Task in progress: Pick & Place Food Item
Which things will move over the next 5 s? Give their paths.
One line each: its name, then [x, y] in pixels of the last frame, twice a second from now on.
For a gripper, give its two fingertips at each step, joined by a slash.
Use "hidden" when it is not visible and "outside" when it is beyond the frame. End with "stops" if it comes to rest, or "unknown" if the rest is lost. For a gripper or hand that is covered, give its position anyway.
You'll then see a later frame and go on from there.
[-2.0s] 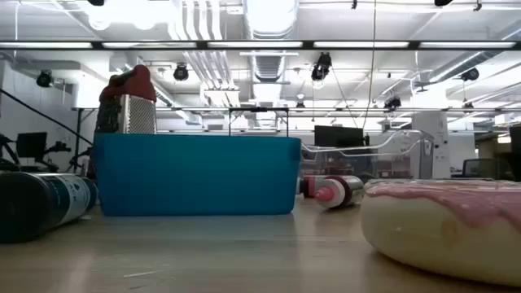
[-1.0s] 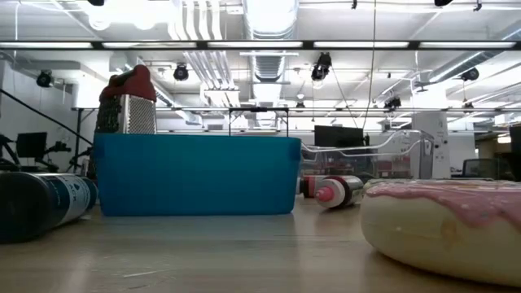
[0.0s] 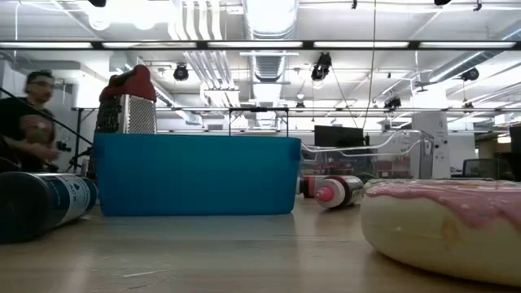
robot's left gripper: outside outside outside outside [161, 5]/[160, 5] [171, 25]/[171, 24] [179, 45]/[179, 44] [184, 64]/[184, 63] [185, 72]/[185, 72] stops
robot's right gripper: outside outside outside outside [378, 8]/[377, 10] [369, 29]/[368, 31] [361, 52]/[360, 53] [356, 78]/[355, 79] [355, 119]/[354, 120] [364, 170]/[362, 170] [356, 172]/[356, 172]

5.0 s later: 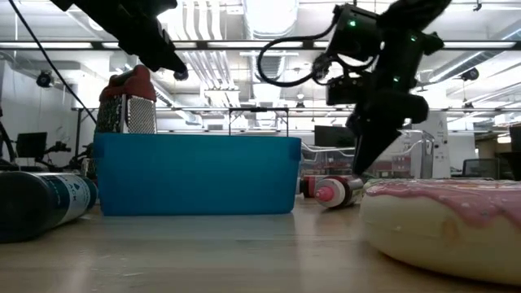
robot's left gripper: [185, 72]/[185, 72] [188, 77]/[187, 77] [184, 121]/[184, 121] [192, 120]/[191, 120] [188, 138]/[187, 138] [188, 138]/[188, 138] [190, 138]/[189, 137] [195, 140]/[189, 138] stops
robot's right gripper: [356, 172]/[356, 172] [338, 170]/[334, 167] [338, 165]/[330, 161] [345, 166]/[336, 162] [347, 167]/[337, 163] [344, 167]/[335, 162] [335, 168]/[327, 161] [335, 168]/[327, 162] [331, 167]/[324, 161] [331, 179]/[324, 173] [331, 198]/[323, 191]

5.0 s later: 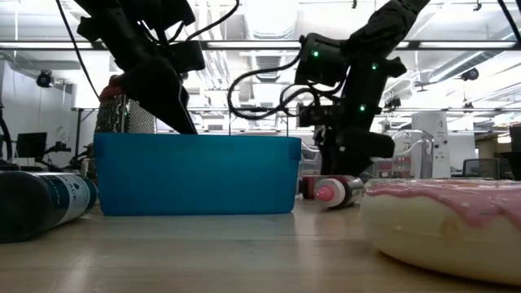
red squeeze bottle: [325, 186] [326, 187] [329, 184] [325, 155] [308, 119] [302, 83] [311, 70] [324, 83] [337, 99] [347, 125] [355, 138]
blue plastic bin: [197, 174] [197, 174] [197, 174] [188, 174] stops
robot's left gripper: [197, 138]/[193, 139] [197, 139]/[193, 139] [197, 139]/[193, 139] [197, 138]/[192, 139] [198, 138]/[193, 139] [206, 132]/[202, 132] [229, 115]/[228, 111] [237, 75]/[239, 62] stops
robot's right gripper: [331, 198]/[323, 191] [323, 192]/[318, 189] [328, 191]/[326, 190] [319, 166]/[317, 166] [306, 121]/[305, 121] [291, 83]/[291, 84] [311, 67]/[311, 68] [323, 77]/[324, 77] [333, 103]/[335, 102] [341, 125]/[343, 124] [355, 142]/[357, 142]

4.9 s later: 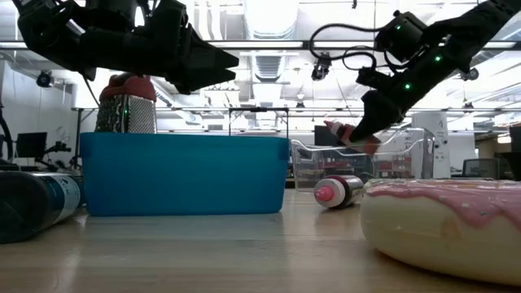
red squeeze bottle: [356, 138] [354, 136] [352, 135] [351, 133] [328, 153] [321, 154] [320, 153] [323, 157] [328, 162] [334, 165] [344, 167]
robot's right gripper: [352, 140]/[353, 140] [365, 142]/[366, 142] [373, 148]/[374, 148] [345, 134]/[347, 135] [320, 158]/[322, 158] [312, 152]/[315, 152] [311, 150]/[314, 151] [318, 159]/[320, 160] [327, 170]/[329, 170] [332, 168]/[335, 168] [346, 168]/[347, 168]

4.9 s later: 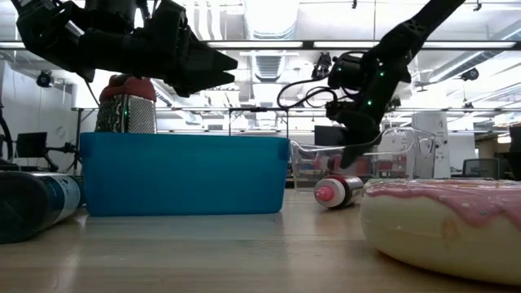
red squeeze bottle: [343, 165] [348, 175] [346, 177] stops
robot's right gripper: [343, 167]/[345, 167] [351, 179]/[352, 180] [345, 178]/[347, 178] [345, 177]/[347, 178] [333, 165]/[336, 165] [325, 134]/[327, 134] [336, 108]/[330, 110] [360, 95]/[345, 100] [363, 99]/[348, 103] [371, 97]/[354, 103] [404, 134]/[385, 139]

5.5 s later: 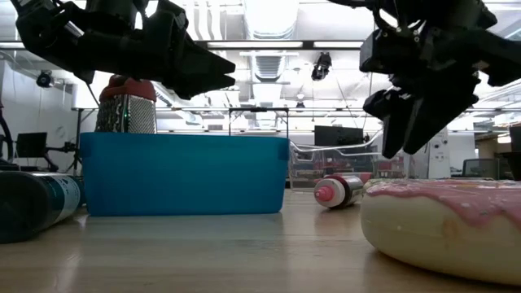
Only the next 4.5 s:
robot's right gripper: [407, 154]/[388, 158] [407, 196]/[387, 194] [397, 170]/[379, 171] [413, 174]/[387, 175] [408, 181]/[380, 179] [406, 196]/[378, 191] [404, 191]/[381, 188] [401, 189]/[379, 185] [397, 188]/[380, 185] [390, 187]/[385, 186]

